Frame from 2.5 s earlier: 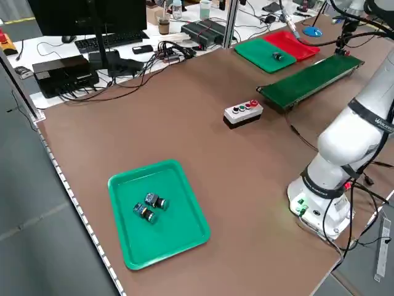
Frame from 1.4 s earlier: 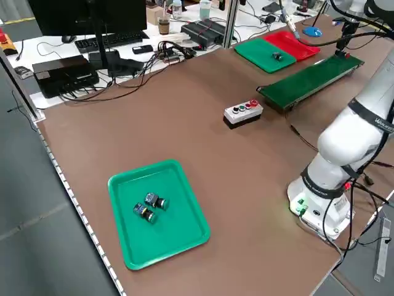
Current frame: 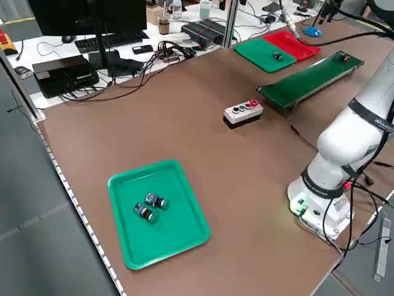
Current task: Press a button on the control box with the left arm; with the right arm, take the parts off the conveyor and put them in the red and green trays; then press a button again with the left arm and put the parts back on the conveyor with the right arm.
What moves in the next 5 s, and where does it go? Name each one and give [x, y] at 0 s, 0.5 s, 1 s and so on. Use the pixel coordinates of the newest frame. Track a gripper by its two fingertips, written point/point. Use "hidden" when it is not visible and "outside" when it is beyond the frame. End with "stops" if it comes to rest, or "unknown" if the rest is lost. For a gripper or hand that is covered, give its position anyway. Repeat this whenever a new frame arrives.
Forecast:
black robot gripper: [320, 23]/[329, 21] [301, 30]/[311, 29] [282, 36]/[294, 38] [276, 44]/[287, 46] [274, 52]/[284, 53] [273, 54]/[282, 56] [273, 54]/[281, 57] [273, 55]/[279, 58] stops

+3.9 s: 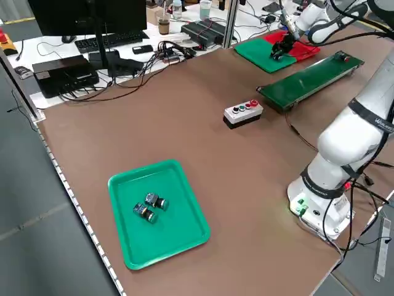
green push-button part: [278, 56] [277, 56] [276, 56] [279, 53] [287, 44] [295, 43] [301, 50] [306, 61] [303, 70] [301, 77] [301, 78]
black robot gripper: [273, 55]/[278, 58] [272, 55]/[277, 58] [272, 55]/[276, 58] [275, 52]/[279, 54] [282, 44]/[287, 46] [291, 42]/[296, 44] [297, 50]/[302, 50] [300, 62]/[306, 62] [298, 70]/[304, 70] [296, 76]/[302, 75] [292, 71]/[302, 70]

